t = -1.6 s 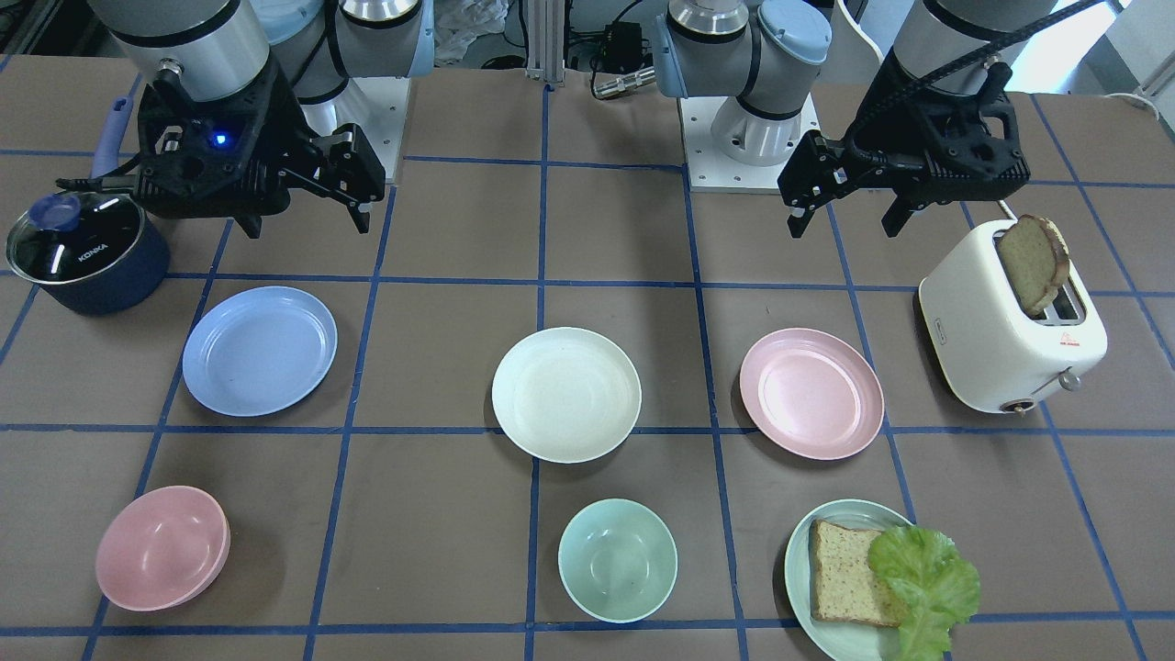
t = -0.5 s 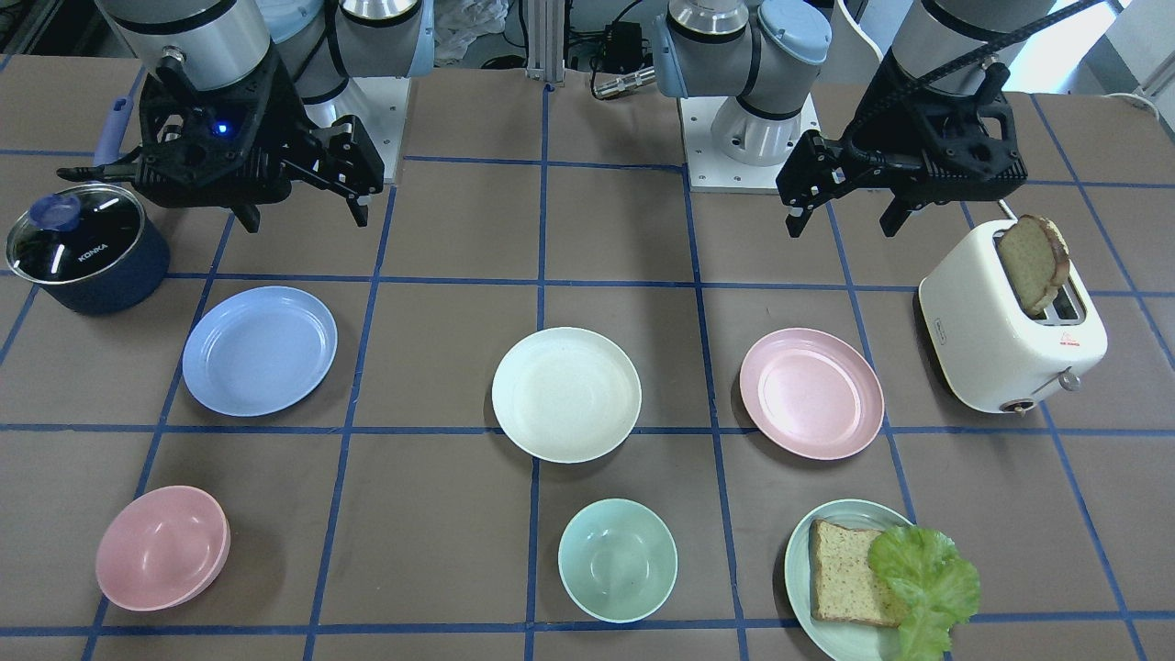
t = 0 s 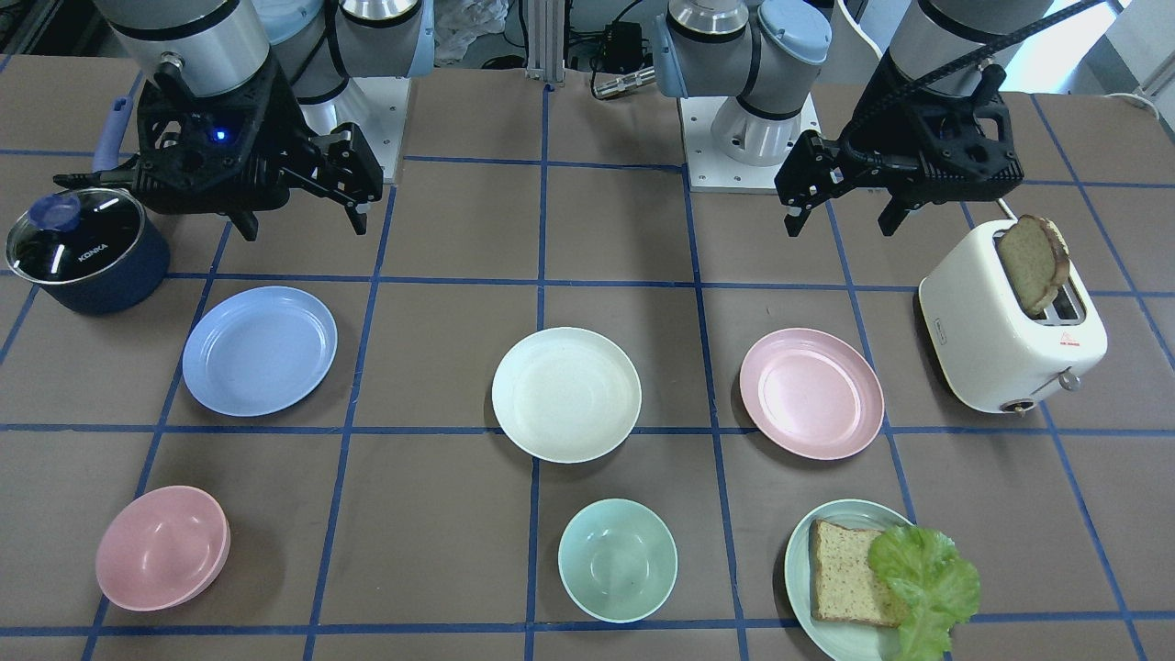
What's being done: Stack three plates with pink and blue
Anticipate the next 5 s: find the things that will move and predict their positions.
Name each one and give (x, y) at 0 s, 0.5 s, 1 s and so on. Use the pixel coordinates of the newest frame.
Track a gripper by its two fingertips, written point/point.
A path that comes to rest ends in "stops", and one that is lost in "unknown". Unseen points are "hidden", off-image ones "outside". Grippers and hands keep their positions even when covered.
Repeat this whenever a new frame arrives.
pink plate: (811, 393) (811, 393) (811, 393) (811, 393) (811, 393) (811, 393) (812, 393) (813, 394) (807, 394) (786, 393) (765, 391)
robot's left gripper: (879, 230)/(793, 231) (880, 229)/(795, 231) (877, 232)/(792, 233) (888, 243)/(806, 247) (844, 310)/(773, 314) (788, 353)/(725, 356) (777, 380)/(720, 382) (762, 392)/(723, 393) (746, 396)/(740, 396) (747, 394)/(743, 394) (708, 379)/(705, 379)
robot's right gripper: (359, 227)/(261, 233) (356, 229)/(256, 234) (356, 231)/(256, 236) (356, 231)/(256, 236) (356, 233)/(257, 238) (355, 230)/(255, 235) (354, 226)/(254, 232) (340, 229)/(241, 241) (330, 255)/(230, 267) (307, 266)/(211, 277) (253, 288)/(160, 299)

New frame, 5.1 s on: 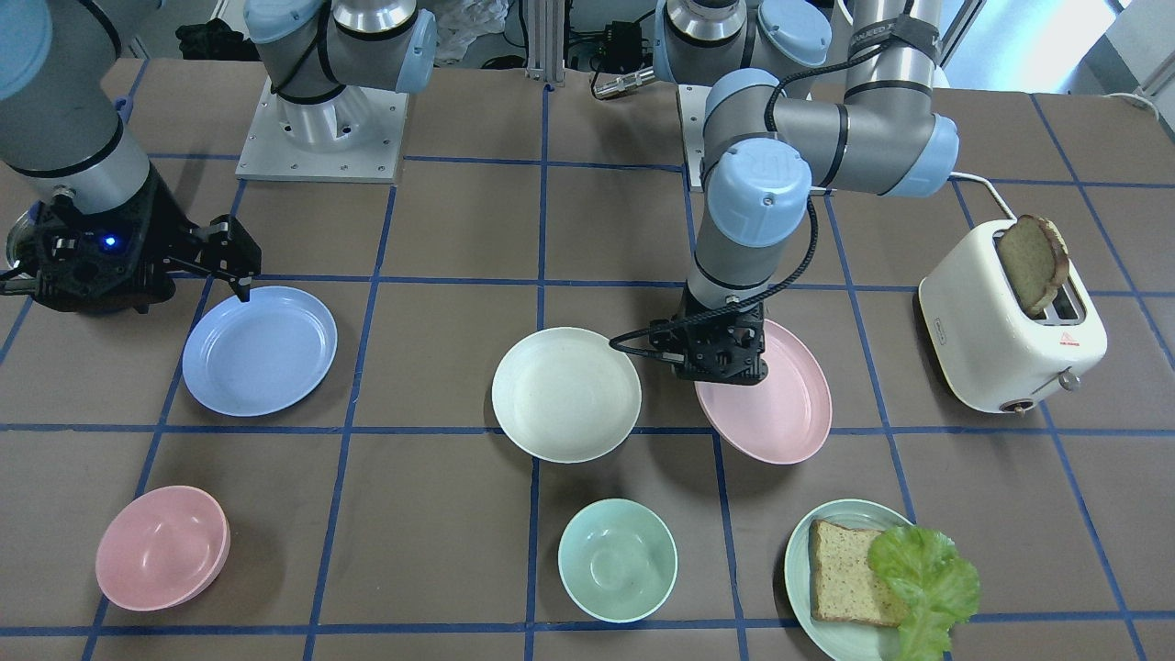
pink plate: (762, 391) (691, 386) (621, 381) (586, 380) (582, 384) (576, 388) (570, 391) stops
robot's left gripper: (698, 376)/(694, 375) (617, 358)/(613, 357) (537, 367)/(534, 367) (510, 374)/(507, 374) (511, 380)/(508, 380) (509, 387)/(506, 387) (504, 389)/(501, 389) (517, 384)/(479, 386) (567, 369)/(495, 373) (706, 326)/(620, 329) (828, 244)/(735, 247)
robot's right gripper: (248, 294)/(156, 305) (226, 340)/(143, 348) (216, 341)/(140, 348) (208, 350)/(140, 359) (210, 360)/(153, 368) (201, 366)/(156, 371) (207, 366)/(166, 370) (207, 366)/(167, 370) (202, 367)/(174, 369) (195, 371)/(183, 372) (179, 377)/(174, 378)

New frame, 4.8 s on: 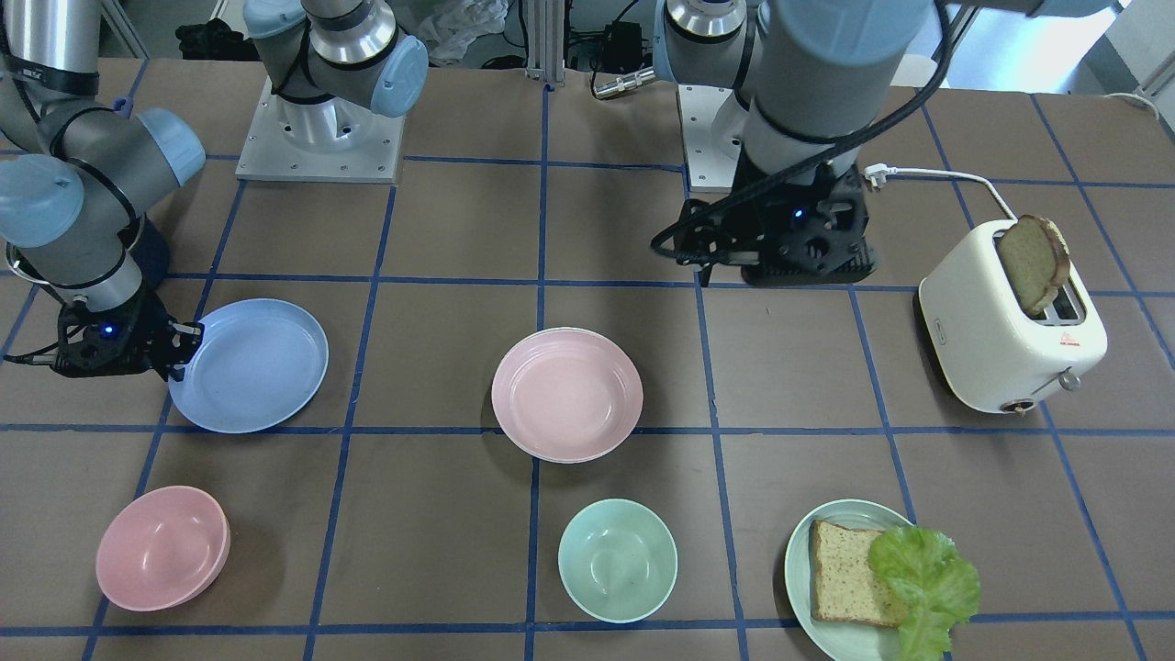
blue plate: (248, 365) (240, 373) (233, 381) (237, 386) (268, 391) (337, 396) (407, 400) (467, 401) (527, 402) (561, 402) (568, 402)
robot's left gripper: (795, 277)/(704, 282) (849, 226)/(757, 225) (863, 246)/(769, 241) (852, 225)/(761, 218) stops
robot's right gripper: (184, 376)/(177, 376) (174, 380)/(169, 380) (159, 384)/(155, 384) (161, 393)/(158, 393) (199, 401)/(195, 401) (275, 402)/(271, 403) (354, 393)/(351, 394) (415, 379)/(412, 380) (458, 386)/(454, 387) (495, 398)/(492, 399) (504, 401)/(501, 401)

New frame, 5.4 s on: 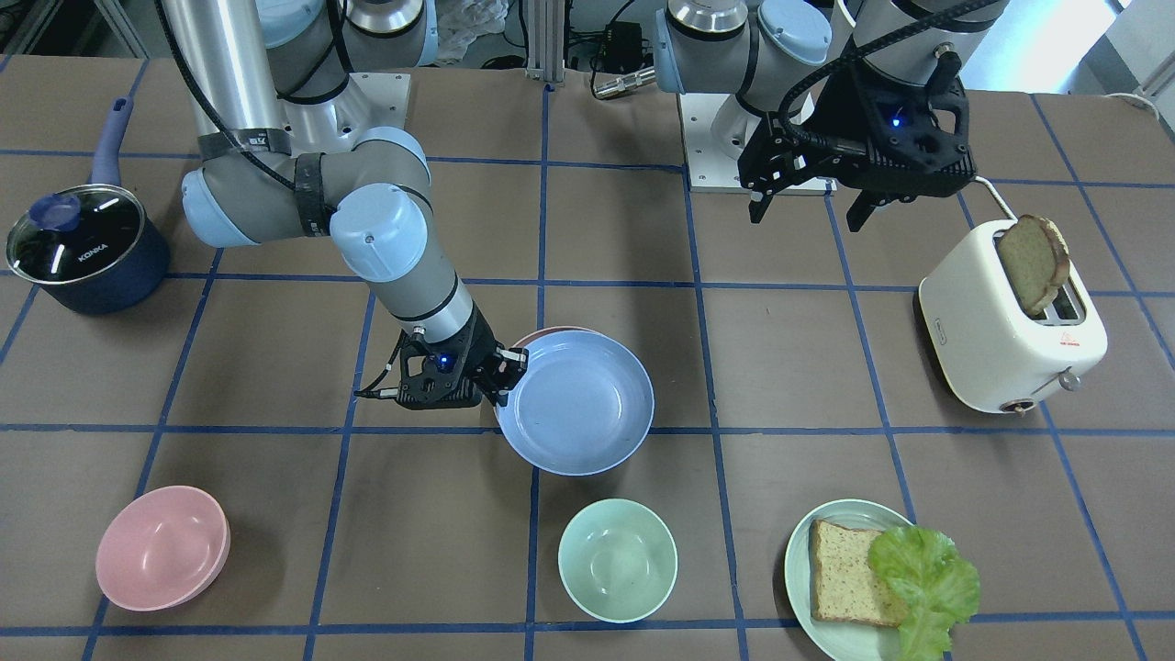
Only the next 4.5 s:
robot's right gripper: (504, 399)/(500, 399) (503, 389)/(500, 390) (517, 396)/(487, 398) (524, 412)/(463, 418) (471, 437)/(400, 449) (390, 462)/(306, 483) (336, 433)/(249, 454) (320, 317)/(232, 333) (324, 243)/(232, 253) (327, 223)/(224, 232)

